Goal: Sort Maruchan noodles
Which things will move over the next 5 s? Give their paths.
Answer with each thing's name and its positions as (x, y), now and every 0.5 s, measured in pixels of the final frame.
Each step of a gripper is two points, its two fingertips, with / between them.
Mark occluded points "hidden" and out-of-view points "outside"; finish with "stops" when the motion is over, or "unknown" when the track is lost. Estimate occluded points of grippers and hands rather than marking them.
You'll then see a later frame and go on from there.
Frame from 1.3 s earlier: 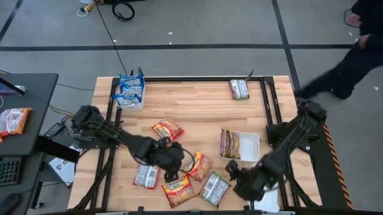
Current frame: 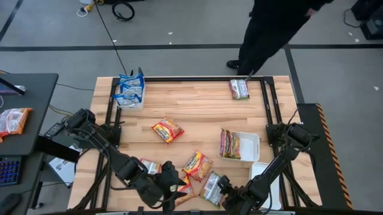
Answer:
green and pink noodle packet: (214, 189) (225, 177) (235, 164) (245, 152) (244, 149) (242, 145) stops
robot's left gripper: (187, 185)/(188, 194) (187, 184)/(188, 194) (183, 172)/(183, 182) (189, 169)/(187, 179) (190, 154)/(190, 163) (199, 130)/(200, 137) (208, 142)/(209, 148) (217, 133)/(219, 140) (220, 136)/(222, 143) (209, 141)/(210, 147) (191, 139)/(192, 146)
robot's right gripper: (225, 199)/(221, 192) (220, 193)/(220, 192) (235, 193)/(235, 192) (255, 156)/(255, 156) (258, 148)/(258, 148) (253, 135)/(253, 135) (246, 134)/(246, 134) (234, 141)/(234, 141) (240, 145)/(240, 145) (238, 145)/(234, 143) (222, 121)/(221, 117)

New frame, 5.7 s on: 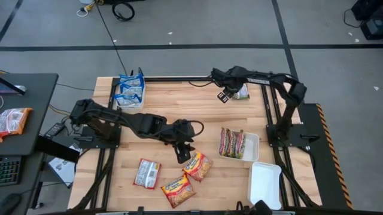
green and pink noodle packet: (239, 89) (240, 90) (233, 101) (226, 112) (224, 115) (226, 110) (226, 107) (220, 105) (217, 116) (219, 138) (232, 138)
robot's left gripper: (193, 142)/(195, 149) (192, 158)/(192, 166) (184, 144)/(185, 152) (179, 121)/(182, 130) (208, 120)/(209, 133) (232, 112)/(231, 125) (228, 109)/(223, 123) (223, 108)/(223, 113) (217, 123)/(219, 127) (216, 142)/(219, 146) (232, 140)/(236, 143)
robot's right gripper: (231, 93)/(235, 89) (232, 94)/(236, 91) (229, 93)/(229, 92) (223, 110)/(223, 110) (228, 106)/(228, 106) (234, 104)/(233, 104) (235, 102)/(235, 102) (235, 98)/(233, 95) (243, 87)/(245, 79) (235, 107)/(236, 98) (258, 123)/(257, 114)

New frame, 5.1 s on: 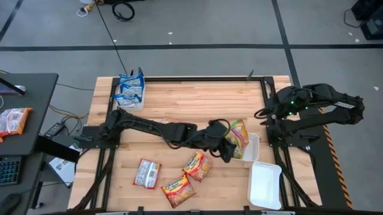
green and pink noodle packet: (236, 138) (232, 142) (226, 116) (218, 120) (222, 124) (228, 118) (235, 104) (243, 89) (234, 85) (209, 69) (207, 65)
robot's left gripper: (233, 140)/(236, 144) (229, 147)/(233, 148) (230, 124)/(234, 122) (215, 124)/(219, 126) (216, 131)/(218, 135) (217, 124)/(220, 129) (209, 107)/(215, 116) (233, 87)/(238, 99) (225, 87)/(229, 93) (197, 71)/(201, 78) (193, 61)/(194, 67)
robot's right gripper: (260, 125)/(259, 117) (261, 127)/(258, 119) (249, 116)/(247, 106) (236, 119)/(233, 110) (225, 127)/(222, 117) (227, 126)/(225, 122) (234, 103)/(232, 97) (247, 93)/(246, 87) (244, 93)/(242, 82) (220, 75)/(223, 76) (202, 63)/(205, 72)

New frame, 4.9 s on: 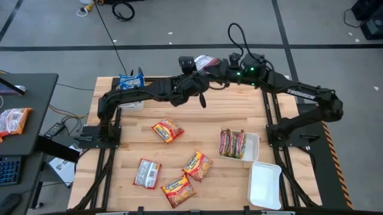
green and pink noodle packet: (240, 145) (240, 145) (240, 145) (240, 145) (240, 145) (240, 145) (240, 145) (240, 145) (247, 141) (247, 135) (245, 132)
green and pink noodle packet: (207, 64) (206, 65) (207, 69) (219, 86) (235, 106) (244, 124) (249, 141) (251, 147) (256, 141) (256, 134) (255, 131)
green and pink noodle packet: (224, 142) (224, 142) (224, 142) (224, 142) (224, 142) (224, 142) (224, 142) (224, 143) (231, 141) (231, 137) (230, 133)
green and pink noodle packet: (232, 144) (232, 144) (232, 144) (232, 144) (232, 144) (232, 144) (232, 144) (232, 145) (238, 142) (238, 136) (237, 133)
white plastic tray: (240, 146) (240, 146) (240, 146) (240, 146) (240, 146) (240, 146) (240, 146) (239, 148) (246, 143) (246, 137) (245, 134)
robot's left gripper: (194, 63)/(195, 69) (195, 62)/(195, 68) (197, 67)/(199, 76) (185, 91)/(189, 103) (188, 125)/(195, 137) (185, 133)/(195, 142) (174, 145)/(182, 157) (162, 158)/(167, 174) (175, 142)/(181, 158) (180, 126)/(187, 140) (156, 133)/(164, 145)
robot's right gripper: (204, 68)/(207, 75) (198, 62)/(199, 69) (198, 63)/(199, 66) (214, 85)/(217, 85) (234, 111)/(238, 109) (247, 132)/(251, 129) (254, 148)/(259, 146) (251, 151)/(257, 150) (254, 148)/(260, 146) (250, 133)/(258, 131) (256, 121)/(264, 117)

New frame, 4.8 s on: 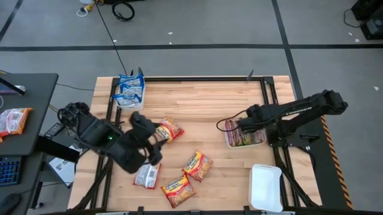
orange and red noodle packet: (197, 166) (197, 166) (198, 166) (198, 166) (218, 170) (225, 173) (232, 171) (232, 169) (233, 176) (254, 193) (266, 195)
robot's left gripper: (162, 125)/(170, 138) (155, 147)/(162, 158) (159, 155)/(165, 165) (142, 139)/(142, 153) (145, 137)/(145, 151) (147, 128)/(150, 142) (147, 128)/(149, 141) (147, 128)/(149, 141) (147, 128)/(149, 141) (151, 130)/(155, 142) (170, 133)/(176, 143)
robot's right gripper: (252, 125)/(261, 122) (245, 123)/(252, 118) (197, 167)/(202, 159) (197, 172)/(201, 165) (219, 178)/(224, 170) (215, 181)/(220, 174) (229, 186)/(235, 179) (232, 179)/(235, 176) (230, 182)/(230, 182) (272, 194)/(272, 194) (275, 207)/(275, 207)

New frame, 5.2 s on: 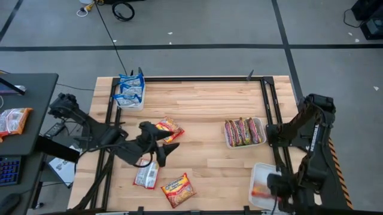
orange and red noodle packet: (265, 191) (264, 162) (267, 155) (270, 148) (273, 146) (274, 149) (273, 152) (269, 158) (266, 164) (263, 169) (263, 169)
white plastic tray: (266, 187) (262, 171) (261, 164) (260, 157) (260, 153) (260, 155) (261, 156) (262, 165) (264, 176) (266, 185) (266, 185)
robot's left gripper: (175, 133)/(180, 143) (179, 128)/(185, 138) (179, 128)/(185, 138) (183, 147)/(189, 158) (200, 161)/(204, 173) (197, 164)/(201, 177) (191, 172)/(192, 187) (184, 183)/(185, 198) (184, 183)/(185, 198) (177, 189)/(177, 204) (148, 202)/outside
robot's right gripper: (272, 194)/(272, 194) (268, 169)/(268, 169) (280, 157)/(280, 157) (280, 151)/(280, 151) (285, 153)/(286, 150) (277, 162)/(282, 156) (247, 164)/(253, 160) (252, 193)/(255, 187) (270, 203)/(274, 197) (259, 177)/(265, 175) (261, 188)/(267, 184)

